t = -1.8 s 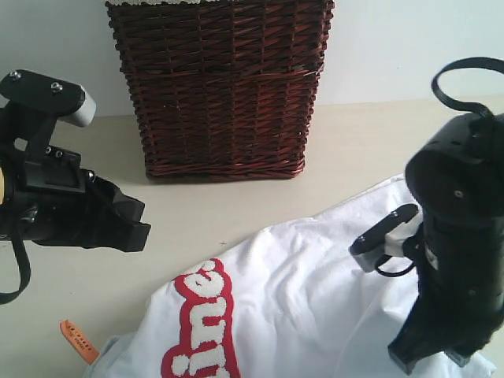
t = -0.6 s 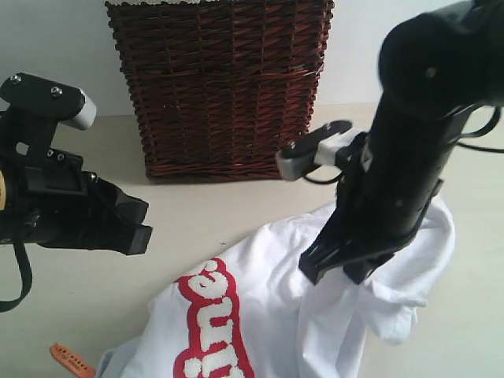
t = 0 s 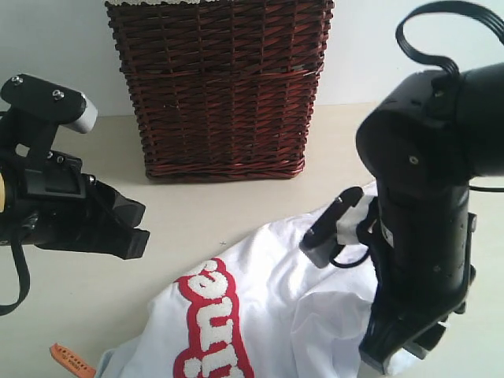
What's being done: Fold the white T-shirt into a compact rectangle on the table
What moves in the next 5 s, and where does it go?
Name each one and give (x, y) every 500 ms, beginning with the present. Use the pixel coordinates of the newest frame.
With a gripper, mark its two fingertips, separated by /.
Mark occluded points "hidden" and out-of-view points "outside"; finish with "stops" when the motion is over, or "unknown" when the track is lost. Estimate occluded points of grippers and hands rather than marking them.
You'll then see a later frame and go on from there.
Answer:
white T-shirt with red lettering: (299, 299) (299, 299) (301, 299) (307, 299) (315, 299) (327, 299) (332, 299) (332, 299) (326, 298) (311, 295) (296, 292)
robot's left gripper: (122, 204)/(144, 215) (122, 205)/(143, 215) (121, 206)/(142, 217) (121, 206)/(142, 217) (121, 206)/(142, 217) (121, 206)/(142, 217) (119, 209)/(141, 219) (129, 236)/(149, 247) (179, 340)/(180, 341) (123, 292)/(124, 293) (114, 234)/(150, 254)
robot's right gripper: (408, 356)/(432, 319) (411, 336)/(430, 298) (420, 339)/(421, 331) (463, 327)/(463, 324) outside outside outside outside (457, 237)/(458, 236) (463, 245)/(464, 245) (407, 191)/(407, 191)

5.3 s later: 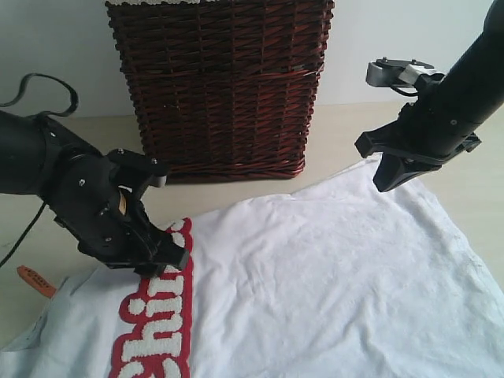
white T-shirt with red lettering: (287, 290) (297, 290) (319, 294) (358, 306) (358, 306) (346, 306) (360, 308) (374, 310) (382, 311) stops
robot's left gripper: (129, 254)/(168, 269) (148, 255)/(151, 256) (237, 305)/(241, 309) (247, 372)/outside (209, 275)/(252, 344) (233, 298)/(246, 309) (235, 342)/(242, 349) outside (243, 373)/outside (218, 339)/(219, 340) (211, 311)/(211, 311)
robot's right gripper: (378, 187)/(378, 187) (376, 190)/(376, 190) (375, 190)/(376, 190) (375, 190)/(375, 190) (375, 190)/(375, 190) (375, 190)/(375, 190) (375, 190)/(375, 190) (375, 189)/(375, 189) (378, 193)/(378, 193) (402, 249)/(402, 249) (395, 252)/(396, 252)

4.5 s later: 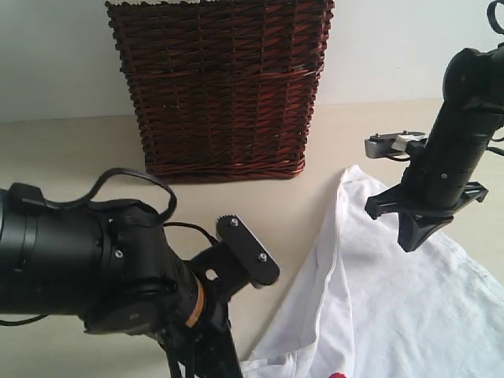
white T-shirt with red lettering: (382, 311) (382, 311) (376, 305) (350, 297) (335, 293) (335, 293) (332, 293) (306, 288) (257, 274) (259, 279) (259, 280)
robot's left gripper: (218, 339)/(219, 340) (211, 311)/(211, 311) outside (200, 311)/(201, 311) (205, 266)/(219, 278) (190, 350)/outside (207, 366)/(209, 369) (145, 264)/(146, 266) (94, 161)/(100, 166) (78, 234)/(109, 246) outside
robot's right gripper: (402, 249)/(402, 249) (395, 252)/(396, 252) (396, 256)/(396, 256) (394, 255)/(395, 255) (394, 254)/(394, 254) (392, 254)/(393, 254) (393, 256)/(393, 256) stops

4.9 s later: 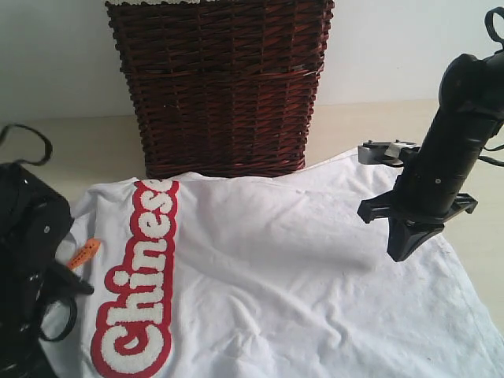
white T-shirt with red lettering: (260, 280) (258, 280) (258, 280) (252, 281) (226, 286) (220, 287) (220, 287) (220, 287) (215, 282) stops
robot's left gripper: outside outside (51, 301)/(51, 301) (80, 345)/(81, 345) outside (60, 188)/(108, 199) (86, 221)/(121, 231) (101, 185)/(136, 195) (102, 203)/(102, 203) (98, 204)/(107, 206) (96, 163)/(117, 168)
robot's right gripper: (391, 259)/(391, 258) (391, 258)/(391, 258) (370, 188)/(371, 188) (368, 188)/(368, 188) (368, 190)/(368, 190) (367, 186)/(367, 186) (367, 184)/(367, 184) (367, 184)/(367, 184) (367, 184)/(367, 184) (367, 184)/(367, 184) (378, 279)/(378, 279)

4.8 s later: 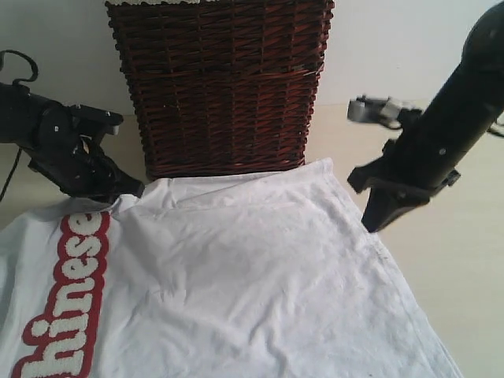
white T-shirt with red lettering: (214, 280) (220, 280) (231, 280) (240, 279) (240, 277) (242, 281) (249, 289) (252, 293) stops
robot's left gripper: (102, 194)/(122, 199) (90, 155)/(111, 159) (81, 166)/(105, 170) (97, 198)/(123, 202) (106, 183)/(109, 184) (131, 213)/(134, 214) (129, 260)/(142, 270) (119, 260)/(149, 279) (102, 217)/(135, 224) (144, 253)/(152, 257) (142, 275)/(144, 276)
robot's right gripper: (365, 231)/(365, 231) (405, 295)/(405, 295) (443, 313)/(443, 313) (428, 289)/(428, 289) (400, 252)/(401, 252) (398, 252)/(398, 251) (388, 251)/(389, 251) stops

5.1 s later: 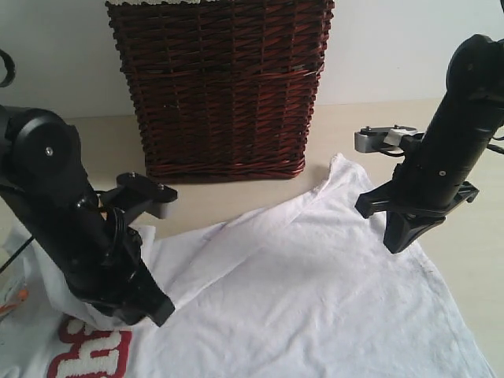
white T-shirt with red lettering: (252, 294) (252, 294) (252, 294) (252, 294) (252, 294) (250, 291) (229, 272) (233, 273) (235, 274) (235, 274) (228, 272)
robot's left gripper: (142, 312)/(144, 314) (147, 222)/(181, 244) (155, 216)/(182, 238) (160, 226)/(174, 239) (157, 255)/(158, 255) (102, 185)/(102, 185) (61, 96)/(62, 96) (46, 133)/(76, 140) (58, 226)/(58, 226) (19, 276)/(19, 277) outside
robot's right gripper: (387, 251)/(388, 251) (383, 249)/(384, 249) (384, 250)/(384, 250) (382, 250)/(382, 250) (382, 250)/(382, 250) (380, 250)/(380, 250) (380, 249)/(380, 249) (379, 247)/(380, 247) (376, 246)/(376, 246) (373, 245)/(374, 245) (369, 244)/(370, 244)

